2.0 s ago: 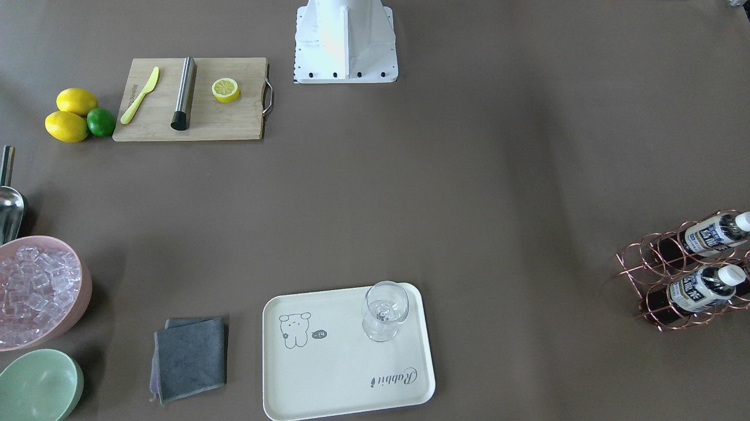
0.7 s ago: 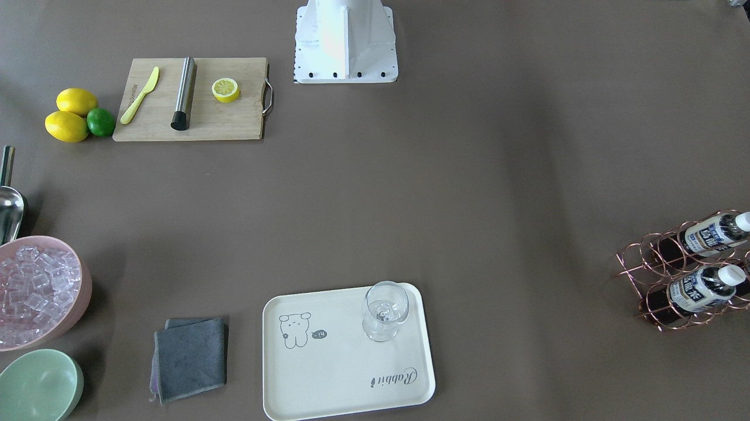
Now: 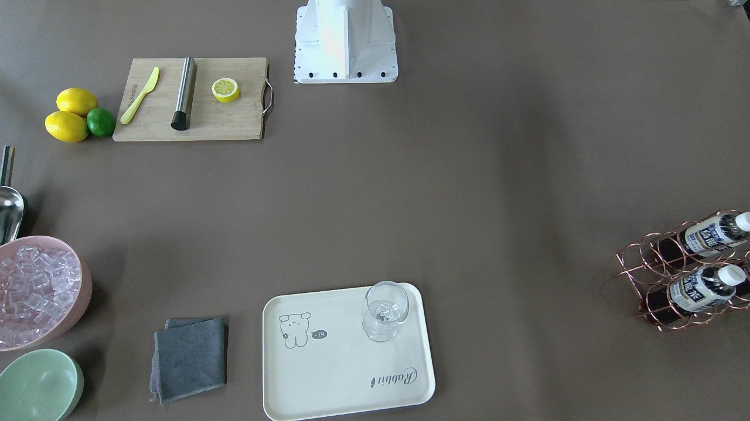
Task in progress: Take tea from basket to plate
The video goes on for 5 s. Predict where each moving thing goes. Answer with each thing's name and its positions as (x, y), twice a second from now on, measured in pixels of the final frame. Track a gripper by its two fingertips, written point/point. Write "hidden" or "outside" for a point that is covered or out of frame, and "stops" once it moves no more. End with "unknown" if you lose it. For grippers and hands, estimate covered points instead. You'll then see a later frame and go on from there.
tea bottle with white cap: (746, 282) (746, 282) (746, 282) (746, 282) (746, 282) (746, 282) (746, 282) (746, 282) (746, 280) (746, 277) (746, 263)

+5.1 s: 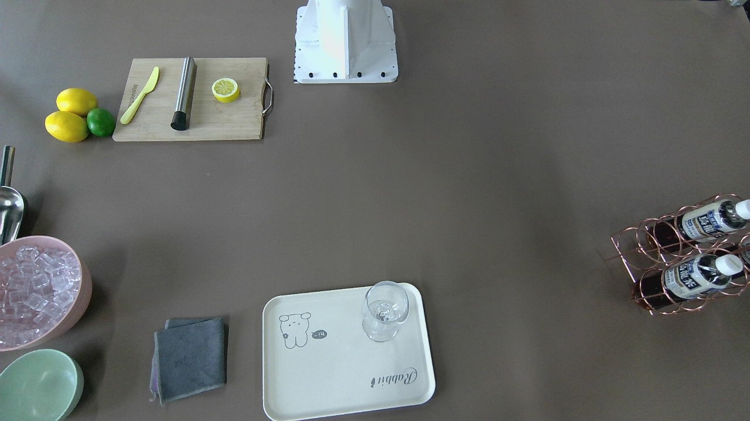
copper wire basket: (686, 256) (653, 245) (621, 234) (537, 206) (440, 182) (393, 178) (379, 178) (366, 178) (356, 171) (359, 172) (363, 173)
tea bottle with white cap: (687, 281) (641, 271) (596, 261) (504, 234) (406, 210) (358, 203) (341, 199) (325, 195) (310, 178) (313, 179) (318, 182)
tea bottle with white cap: (698, 225) (661, 214) (623, 204) (538, 178) (442, 154) (394, 148) (381, 148) (367, 147) stops
tea bottle with white cap: (745, 260) (714, 252) (683, 245) (598, 218) (499, 193) (450, 187) (433, 186) (416, 185) (402, 183) (406, 180) (411, 178)
robot's left gripper: outside outside (688, 185)/(679, 173) (575, 157)/(567, 146) (473, 126)/(467, 115) (399, 112)/(395, 101) (383, 112)/(380, 102) (367, 109)/(365, 99) stops
robot's right gripper: outside outside outside outside outside outside (61, 144)/(15, 198) (106, 155)/(69, 208) (205, 152)/(178, 202) (240, 111)/(226, 159) (259, 96)/(251, 141)

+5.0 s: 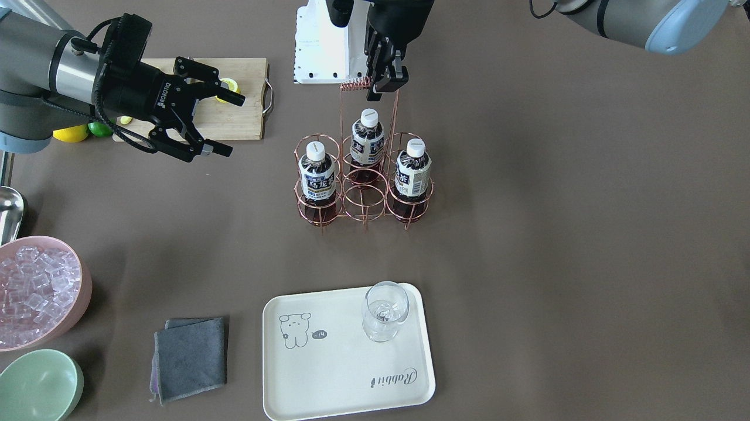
tea bottle with white cap: (318, 182) (317, 180) (317, 181) (317, 182) (318, 184) (318, 182) (318, 181) (320, 179) (323, 170) (311, 170) (292, 177)
robot's right gripper: (259, 96)/(250, 141) (287, 102)/(279, 144) (298, 121)/(290, 159) (317, 126)/(310, 162) (320, 129)/(312, 167) (329, 134)/(322, 165) (334, 144)/(331, 157) (338, 142)/(335, 156) (339, 132)/(336, 147) (347, 101)/(344, 116) (333, 99)/(327, 115)

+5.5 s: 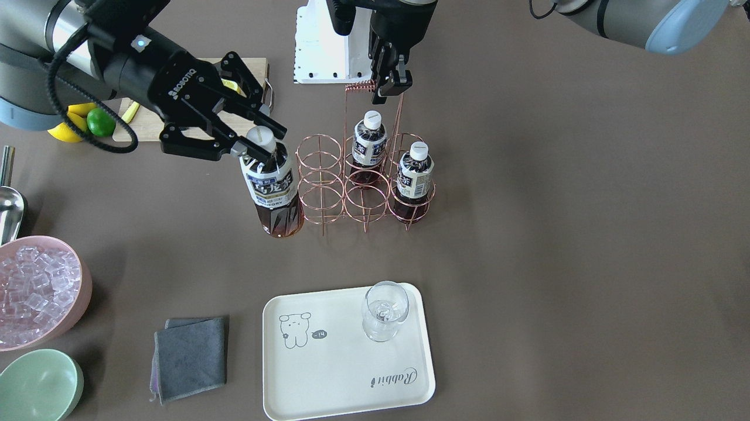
copper wire basket: (366, 175) (369, 169) (373, 162) (392, 169) (414, 178) (543, 204) (606, 214) (658, 222) (682, 233) (694, 244) (693, 245)
tea bottle with white cap: (272, 185) (294, 230) (316, 276) (315, 297) (308, 314) (295, 338) (299, 341) (305, 340) stops
tea bottle with white cap: (368, 147) (371, 142) (374, 137) (394, 142) (416, 149) (541, 169) (606, 177) (662, 183) (692, 198) (711, 215) (710, 217)
tea bottle with white cap: (414, 180) (419, 175) (423, 170) (445, 177) (470, 187) (605, 202) (667, 207) (719, 212) (738, 236) (744, 264) (743, 266)
robot's left gripper: (377, 111)/(375, 101) (381, 111)/(378, 101) (399, 112)/(395, 101) (429, 116)/(425, 104) (519, 127)/(513, 115) (642, 120)/(633, 109) (741, 119)/(727, 109) outside outside outside outside
robot's right gripper: (279, 167)/(263, 188) (309, 245)/(289, 263) (334, 277)/(315, 294) (322, 304)/(303, 319) (318, 327)/(299, 341) (304, 345)/(284, 358) (313, 346)/(294, 359) (320, 342)/(301, 355) (321, 340)/(296, 357) (326, 328)/(272, 364) (301, 321)/(243, 359)

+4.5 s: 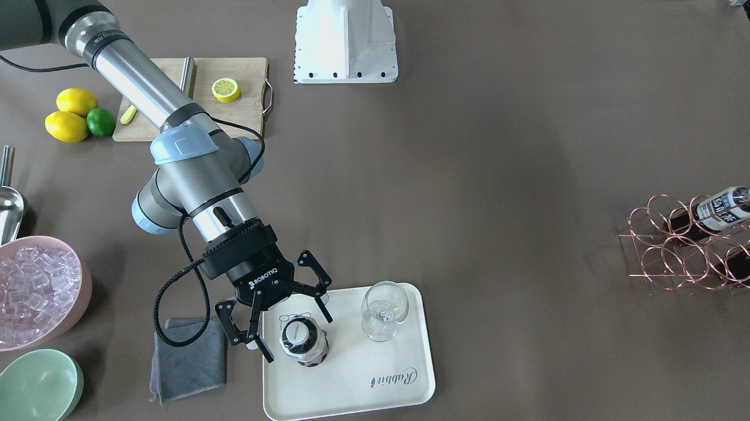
robot's right gripper: (328, 327)/(274, 363) (305, 322)/(247, 360) (216, 307)/(152, 344) (115, 261)/(45, 290) (65, 189)/outside outside outside outside outside outside outside

